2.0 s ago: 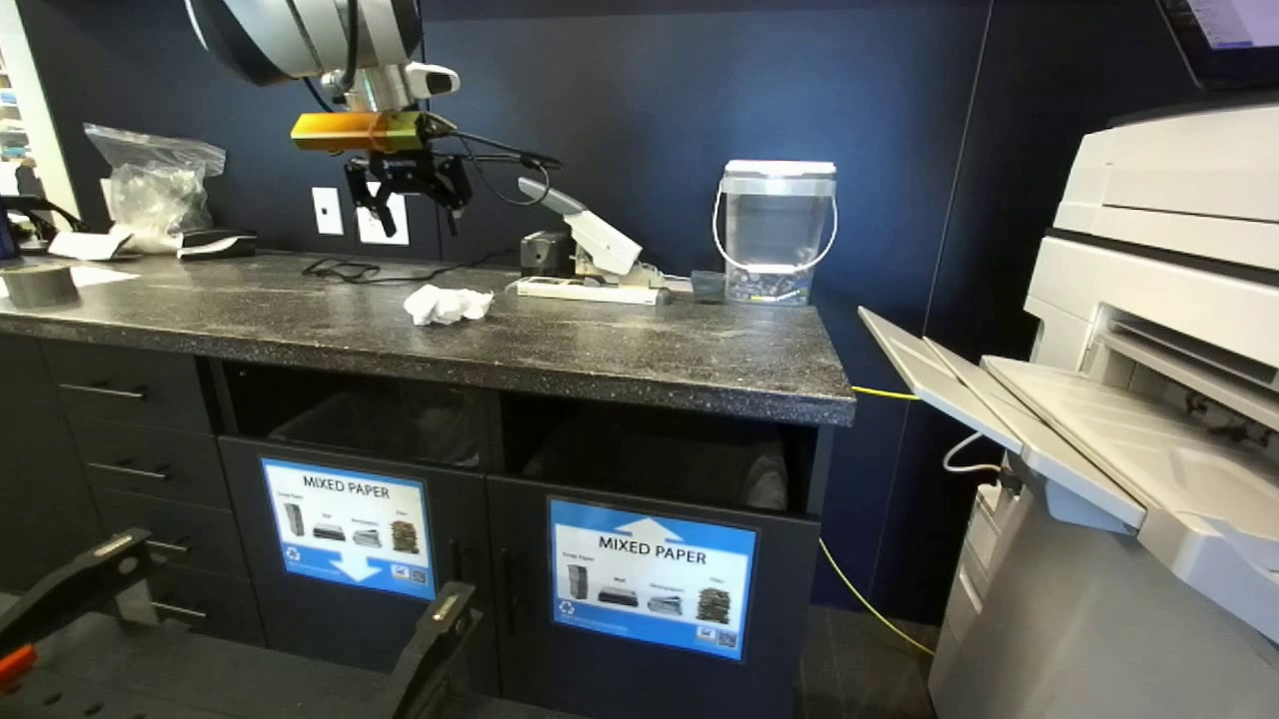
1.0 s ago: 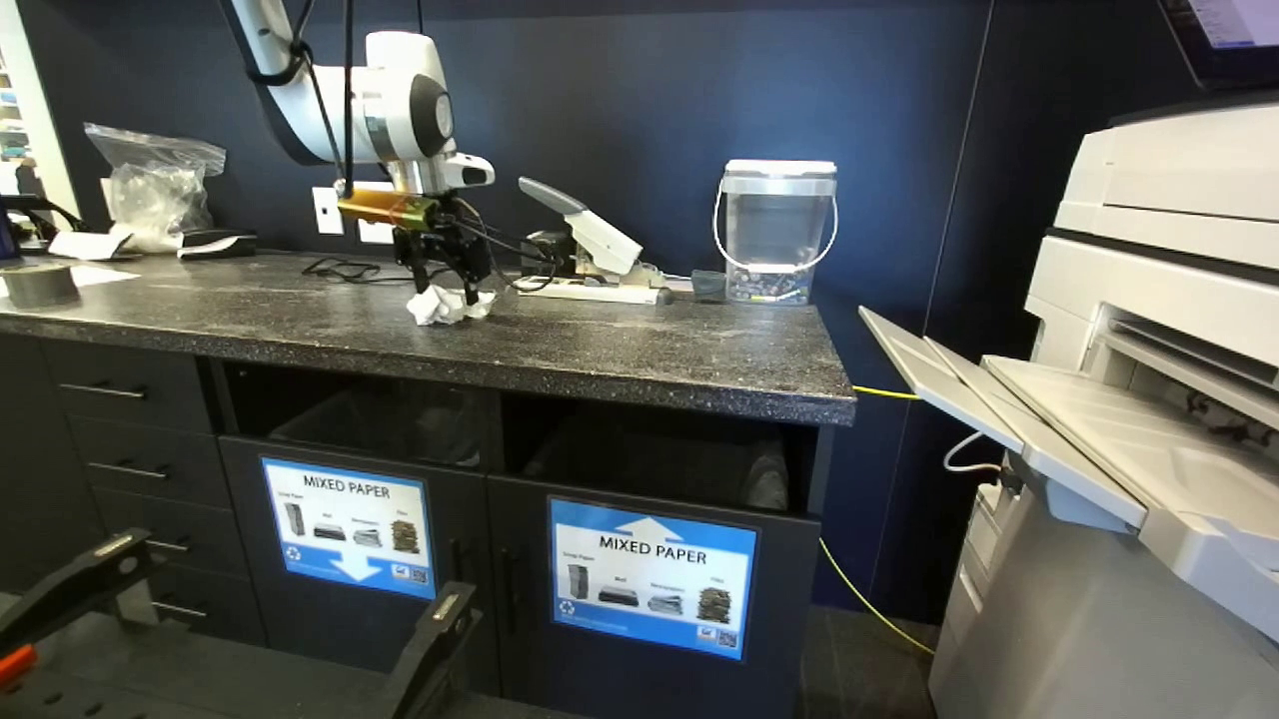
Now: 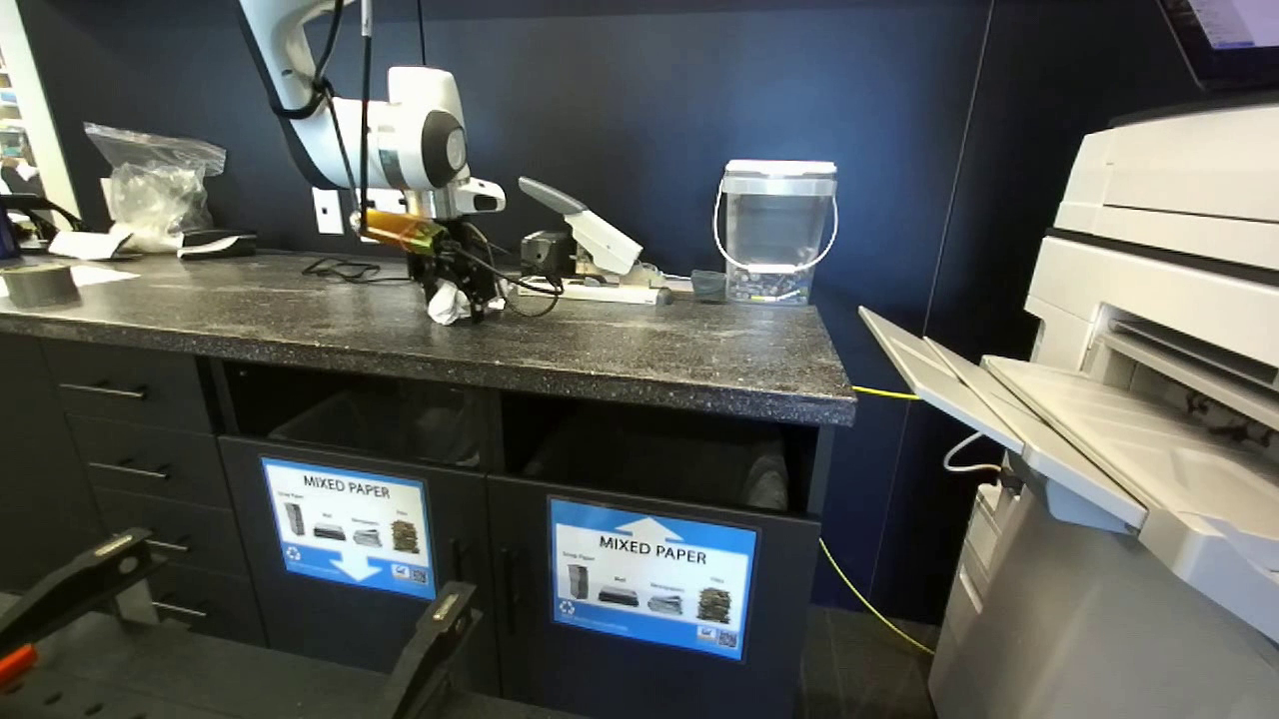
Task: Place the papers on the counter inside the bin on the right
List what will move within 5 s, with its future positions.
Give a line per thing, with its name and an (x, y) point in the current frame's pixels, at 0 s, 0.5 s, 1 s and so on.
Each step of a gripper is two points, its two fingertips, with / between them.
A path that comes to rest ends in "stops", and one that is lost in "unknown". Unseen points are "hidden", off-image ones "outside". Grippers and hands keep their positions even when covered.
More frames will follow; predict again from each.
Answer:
crumpled white paper: (464, 302) (491, 297) (510, 296) (514, 296) (514, 296) (513, 296) (512, 296) (512, 297) (512, 294) (512, 295) (513, 304)
gripper: (479, 321)/(438, 308) (479, 324)/(460, 318) (483, 326)/(477, 325) (494, 322)/(485, 322) (519, 287)/(479, 288) (520, 281)/(466, 277) (537, 286)/(488, 281) (539, 306)/(493, 300) (531, 312)/(511, 310) (532, 316)/(525, 317) (529, 324)/(521, 325)

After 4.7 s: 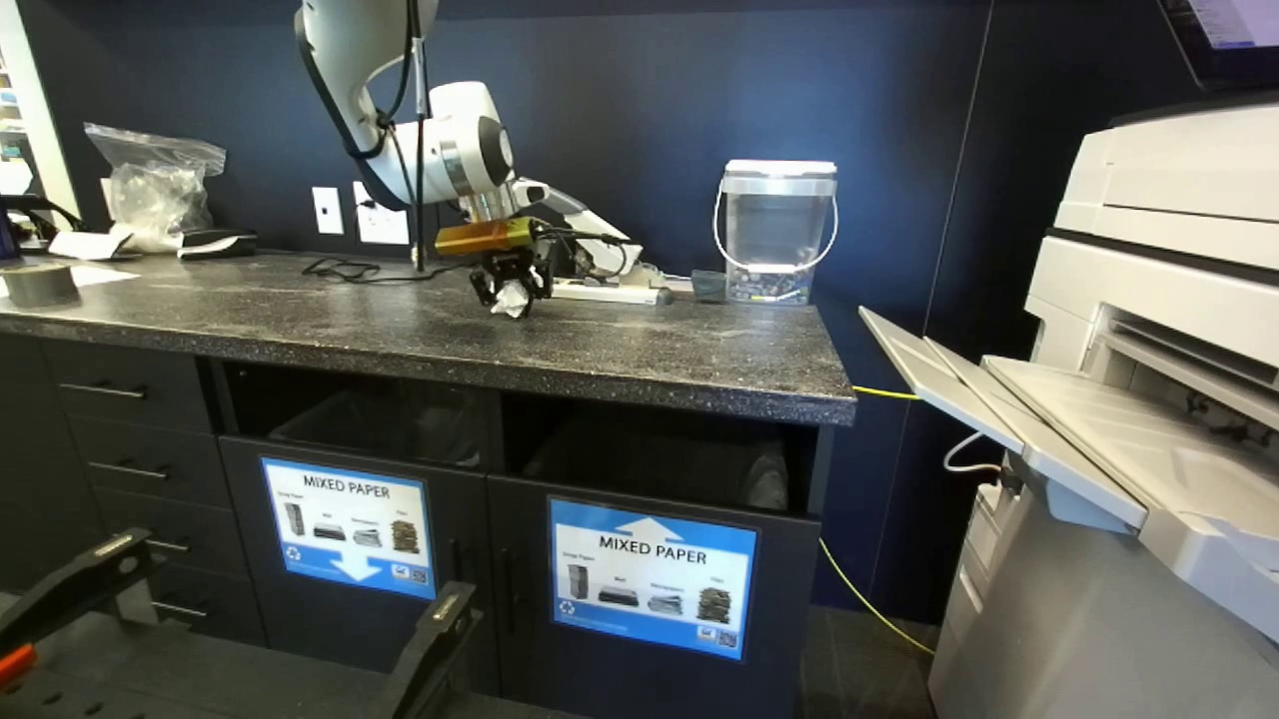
crumpled white paper: (512, 298) (515, 310) (523, 326) (510, 381) (497, 452) (515, 486) (581, 445) (590, 446) (595, 447) (583, 449) (582, 455)
gripper: (532, 318)/(524, 319) (530, 332)/(521, 333) (539, 356)/(529, 357) (532, 409)/(520, 410) (511, 521)/(497, 520) (520, 528)/(507, 524) (573, 507)/(563, 503) (599, 487)/(592, 483) (596, 469)/(589, 464) (589, 456)/(581, 451) (598, 470)/(565, 451)

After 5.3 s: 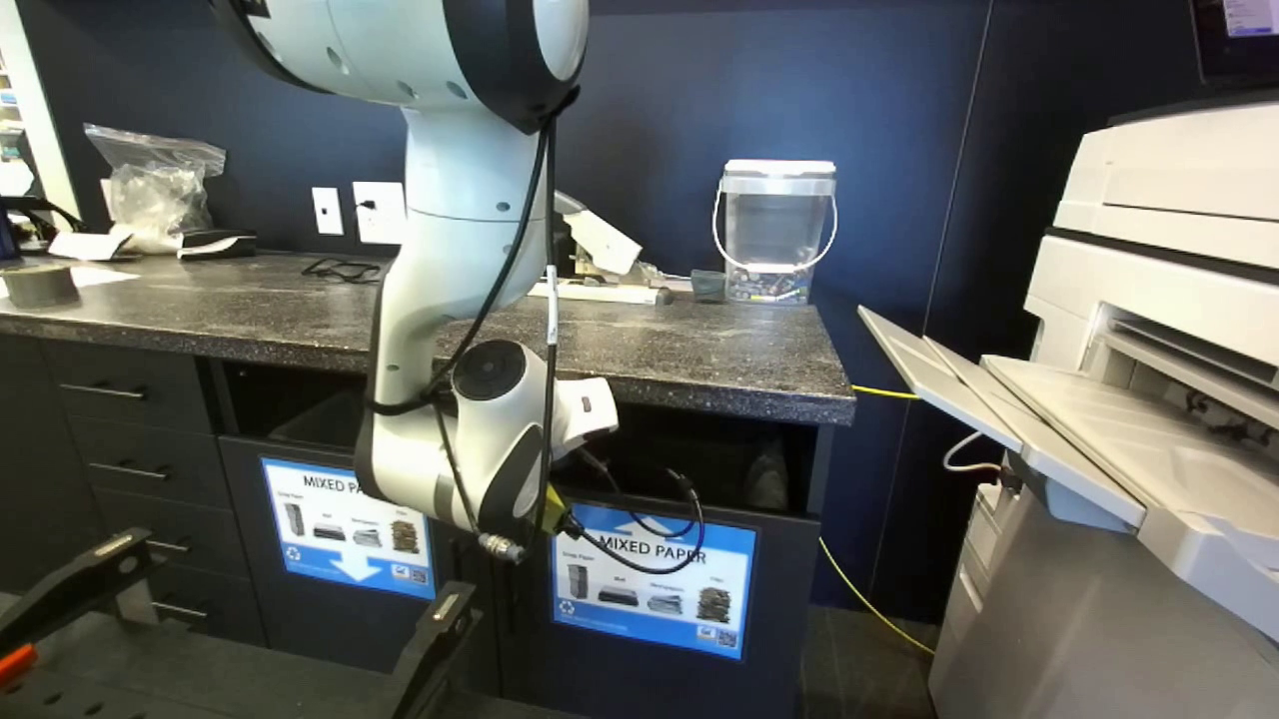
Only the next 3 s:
gripper: (603, 476)/(556, 450) (613, 477)/(561, 459) (609, 465)/(549, 457) (565, 438)/(492, 437) (573, 382)/(493, 387) (596, 299)/(507, 310) (605, 168)/(496, 196)

